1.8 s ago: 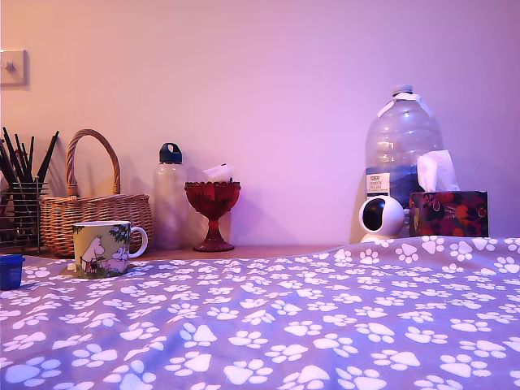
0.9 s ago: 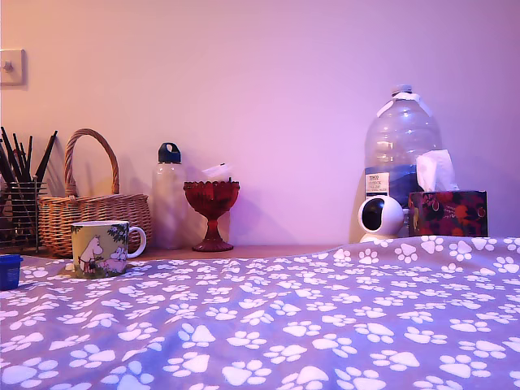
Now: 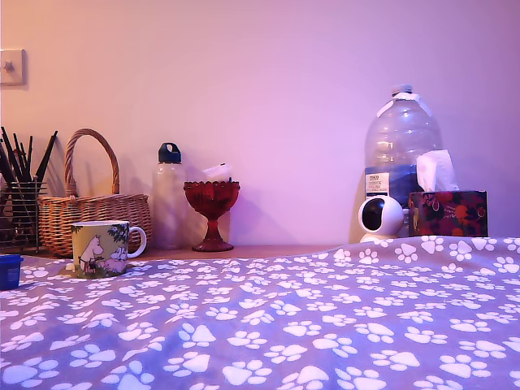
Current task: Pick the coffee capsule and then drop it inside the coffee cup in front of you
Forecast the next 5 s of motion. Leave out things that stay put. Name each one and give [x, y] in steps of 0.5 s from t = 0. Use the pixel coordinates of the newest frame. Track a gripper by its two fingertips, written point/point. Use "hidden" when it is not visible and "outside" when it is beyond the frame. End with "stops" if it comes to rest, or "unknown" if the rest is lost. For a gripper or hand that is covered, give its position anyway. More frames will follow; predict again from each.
gripper: outside outside outside outside outside outside outside outside/[0, 261] outside/[23, 265] outside/[33, 272] [1, 280]/[30, 278]

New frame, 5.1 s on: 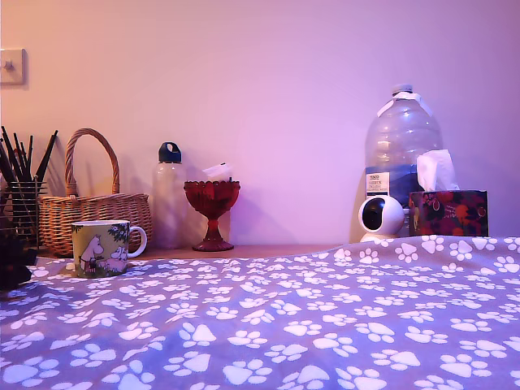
blue coffee capsule: [9, 272] hidden hidden [51, 175] [54, 170] [66, 136] [78, 144] [97, 188] [96, 204] [95, 206] hidden
gripper: [5, 280]/[28, 279] [17, 279]/[33, 278] [39, 212]/[53, 210] [58, 178]/[73, 177] [58, 186]/[73, 184] [71, 143]/[86, 141] [84, 164]/[98, 162] [103, 205]/[116, 203] [102, 221]/[115, 219] [100, 223]/[114, 221] [99, 224]/[113, 222]

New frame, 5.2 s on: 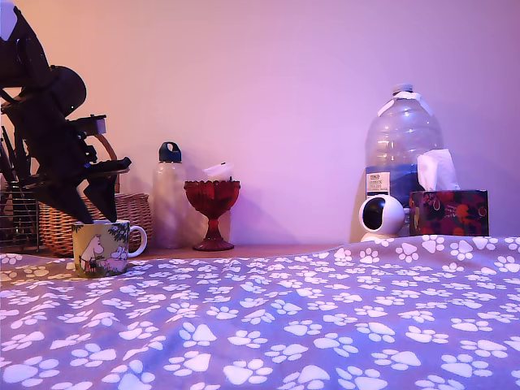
black coffee capsule: hidden hidden hidden hidden hidden hidden [215, 270] [231, 260] stops
gripper: [95, 225]/[116, 222] [87, 219]/[121, 214] [101, 184]/[110, 182] [87, 128]/[88, 128] [57, 178]/[57, 178] [43, 183]/[43, 183] [50, 171]/[51, 171] [82, 147]/[82, 147] [90, 138]/[90, 138] [89, 139]/[99, 136] [87, 136]/[114, 133]

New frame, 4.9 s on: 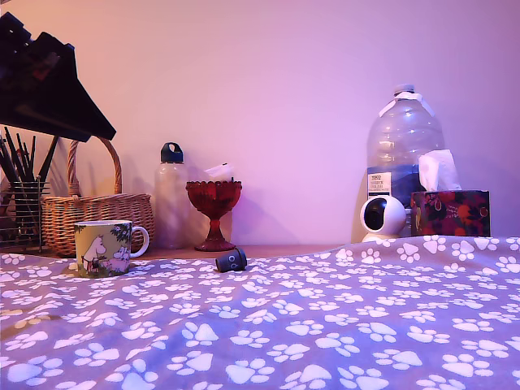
gripper: [88, 139]/[112, 135] [92, 126]/[117, 128] [120, 163]/[144, 165] [150, 161]/[172, 162] [172, 158]/[193, 157] [179, 159]/[199, 158] [189, 168]/[209, 166] [204, 170]/[224, 168] [212, 207]/[231, 205] [226, 223]/[245, 224] [219, 219]/[237, 220]

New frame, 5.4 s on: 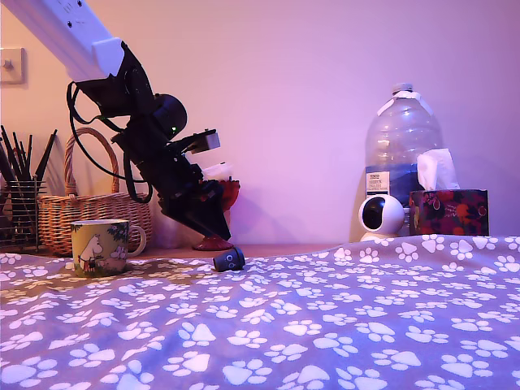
black coffee capsule: [231, 260] [231, 260] [231, 260] [231, 260] [231, 260] [231, 260] [231, 260] [229, 259] [222, 256] [215, 253] [206, 233]
gripper: [214, 236]/[231, 238] [225, 230]/[241, 234] [225, 256]/[241, 261] [226, 257]/[241, 261] [227, 256]/[242, 261] [224, 262]/[235, 265] [225, 263]/[232, 265] [225, 262]/[231, 264] [220, 258]/[226, 260] [206, 259]/[214, 259] [199, 232]/[207, 231]

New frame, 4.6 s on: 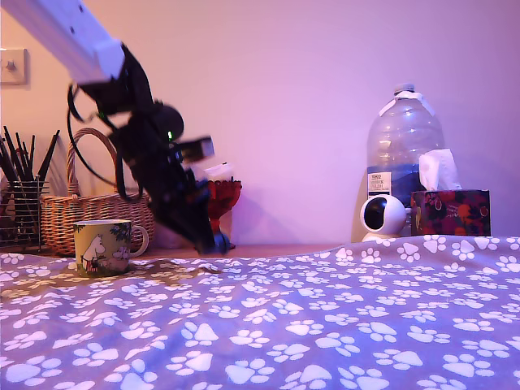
black coffee capsule: [213, 243] [204, 230] [194, 202] [156, 180] [115, 175] [106, 176] [103, 183] [103, 202] [102, 213] [101, 214] hidden
gripper: [205, 250]/[213, 249] [197, 234]/[205, 232] [183, 207]/[192, 205] [145, 184]/[156, 183] [106, 177]/[119, 176] [91, 180]/[105, 179] [94, 177]/[107, 176] [95, 212]/[108, 211] [92, 217]/[105, 216] [92, 217]/[105, 216] [86, 217]/[103, 216]

